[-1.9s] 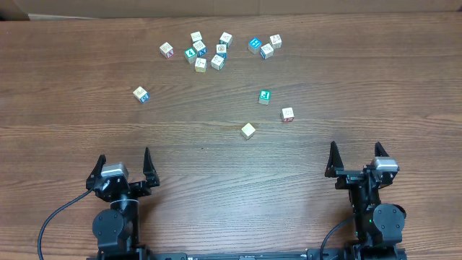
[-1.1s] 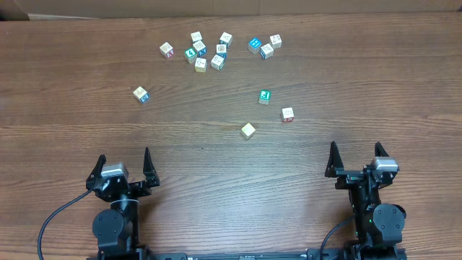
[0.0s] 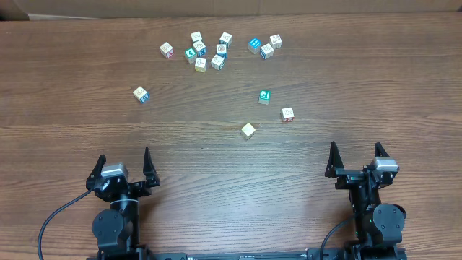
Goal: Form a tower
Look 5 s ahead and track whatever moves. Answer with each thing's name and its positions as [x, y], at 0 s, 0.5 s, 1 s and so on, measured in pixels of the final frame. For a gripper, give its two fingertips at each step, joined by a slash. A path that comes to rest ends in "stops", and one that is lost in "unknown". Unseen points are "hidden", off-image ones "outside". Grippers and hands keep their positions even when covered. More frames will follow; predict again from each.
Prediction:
robot's left gripper: [105, 158]/[144, 150] [105, 158]/[144, 150] [105, 158]/[144, 150] [105, 158]/[144, 150] [107, 153]/[147, 148] [99, 140]/[149, 147] [63, 75]/[126, 87] outside outside [146, 28]/[156, 27] [195, 54]/[205, 55]

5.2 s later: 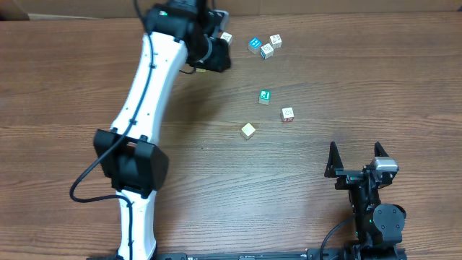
pale yellow wooden block: [248, 131] [248, 131] [248, 131] [248, 131] [246, 131] [243, 131] [243, 132] [243, 132] [243, 132] [243, 132] [239, 131]
robot's left gripper: [216, 63]/[230, 66] [248, 90]/[262, 93] [233, 110]/[251, 115] [237, 117]/[259, 126] [237, 124]/[252, 131] [240, 126]/[249, 129] [240, 127]/[247, 130] [240, 128]/[247, 130] [238, 127]/[248, 131] [237, 128]/[249, 131] [238, 130]/[244, 132]

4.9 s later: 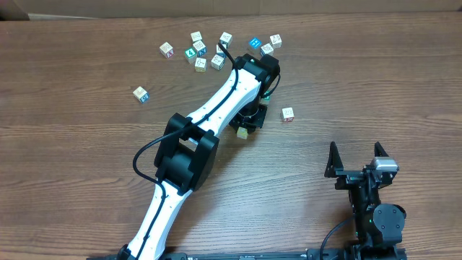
pale yellow wooden block: [243, 132] [224, 128] [220, 124] [216, 120] [213, 117] [213, 117] [213, 117] [213, 117] [213, 117] [211, 117] [209, 118]
robot's left gripper: [239, 129]/[246, 131] [220, 125]/[226, 126] [209, 120]/[216, 120] [206, 118]/[216, 117] [199, 118]/[210, 117] [200, 117]/[209, 117] [201, 116]/[216, 114] [205, 115]/[222, 108] [205, 118]/[221, 112] [205, 119]/[217, 115] [201, 117]/[212, 116]

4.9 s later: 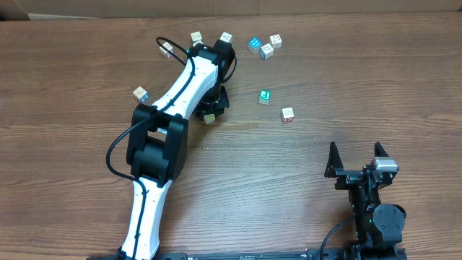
pale yellow wooden block: [209, 118] [208, 117] [208, 116] [207, 116] [197, 115] [189, 111] [183, 108] stops
robot's left gripper: [203, 117]/[211, 115] [199, 116]/[214, 117] [203, 114]/[213, 114] [203, 114]/[211, 114] [191, 113]/[198, 113] [182, 109]/[189, 108] [179, 106]/[186, 106] [178, 106]/[188, 106] [177, 106]/[191, 106] [166, 85]/[186, 84] [118, 93]/[148, 80]

